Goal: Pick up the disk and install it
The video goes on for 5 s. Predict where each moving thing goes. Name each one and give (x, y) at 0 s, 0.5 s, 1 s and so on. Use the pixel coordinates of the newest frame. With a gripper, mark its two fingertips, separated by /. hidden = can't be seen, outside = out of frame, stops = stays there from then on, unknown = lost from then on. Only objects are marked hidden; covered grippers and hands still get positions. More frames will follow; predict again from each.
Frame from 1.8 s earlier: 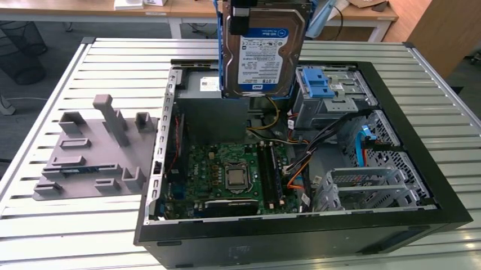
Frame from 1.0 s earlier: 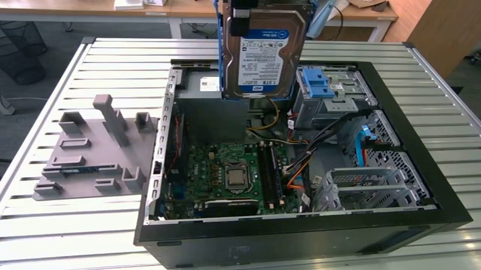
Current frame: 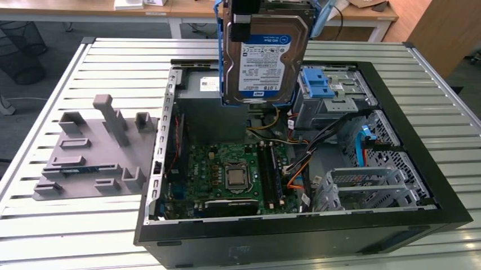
hard drive in blue caddy: (265, 57) (266, 57) (266, 58) (266, 60) (267, 61) (267, 62) (269, 62) (270, 62) (271, 62) (273, 62) (274, 66)
gripper: (238, 29)/(240, 40) (238, 29)/(240, 41) (238, 29)/(240, 41) (238, 30)/(240, 41) (238, 32)/(240, 45) (239, 33)/(240, 45) (243, 33)/(245, 45) stops

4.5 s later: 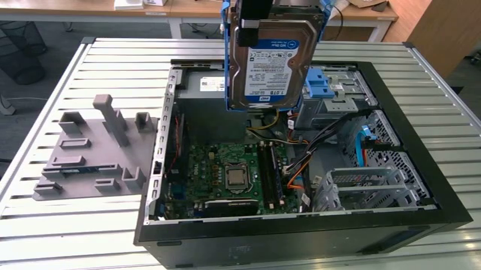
hard drive in blue caddy: (273, 62) (274, 66) (275, 71) (276, 74) (276, 76) (277, 78) (277, 78) (278, 81) (278, 85) (283, 86) (287, 87)
gripper: (245, 33)/(247, 45) (245, 35)/(247, 48) (246, 41)/(248, 54) (247, 45)/(249, 59) (247, 48)/(249, 62) (247, 48)/(250, 62) (247, 48)/(250, 62) (247, 49)/(250, 64) (248, 54)/(251, 69) (250, 56)/(252, 71) (257, 56)/(260, 71)

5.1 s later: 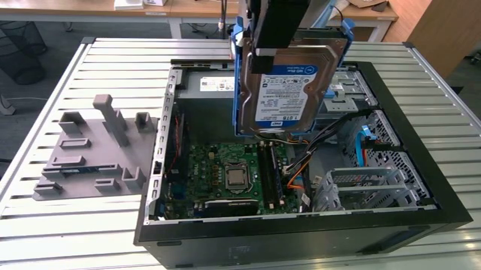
hard drive in blue caddy: (287, 87) (289, 91) (292, 97) (295, 103) (300, 106) (306, 109) (312, 111) stops
gripper: (257, 56)/(260, 71) (257, 58)/(260, 74) (259, 66)/(262, 82) (261, 72)/(265, 89) (274, 73)/(278, 90) (279, 75)/(284, 92) (280, 80)/(285, 98) (280, 80)/(285, 98) (280, 80)/(285, 98) (280, 80)/(285, 98) (279, 75)/(284, 94)

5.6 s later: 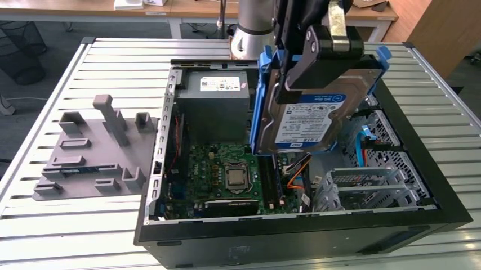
hard drive in blue caddy: (313, 110) (320, 114) (326, 118) (332, 122) (339, 127) (346, 130) (351, 130) (353, 130) (354, 130) (358, 130) (362, 131)
gripper: (280, 80)/(285, 99) (285, 84)/(290, 103) (292, 87)/(298, 106) (302, 90)/(308, 109) (307, 96)/(313, 116) (316, 100)/(323, 119) (324, 101)/(331, 120) (324, 101)/(332, 120) (324, 101)/(332, 121) (329, 101)/(336, 121) (334, 102)/(342, 121)

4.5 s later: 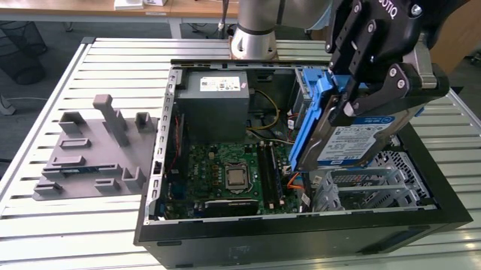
hard drive in blue caddy: (358, 130) (362, 131) (367, 133) (374, 136) (381, 137) (385, 138) (387, 139) (388, 140) (391, 140) stops
gripper: (329, 101)/(336, 121) (334, 102)/(342, 121) (335, 105)/(343, 124) (345, 107)/(353, 126) (355, 109)/(364, 128) (361, 111)/(371, 131) (361, 111)/(371, 131) (362, 112)/(372, 131) (367, 112)/(377, 132) stops

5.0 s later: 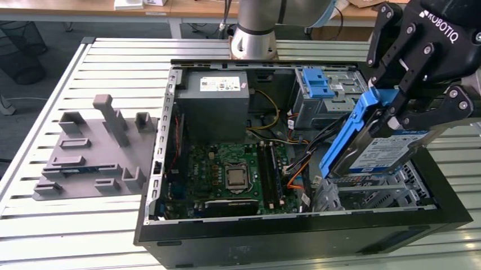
hard drive in blue caddy: (392, 140) (395, 141) (398, 143) (403, 145) (406, 147) (407, 148) (408, 149) (408, 150) stops
gripper: (368, 112)/(377, 132) (370, 113)/(380, 133) (374, 116)/(384, 135) (378, 118)/(388, 137) (381, 120)/(391, 139) (384, 122)/(394, 141) (384, 123)/(394, 142) (384, 124)/(394, 143) stops

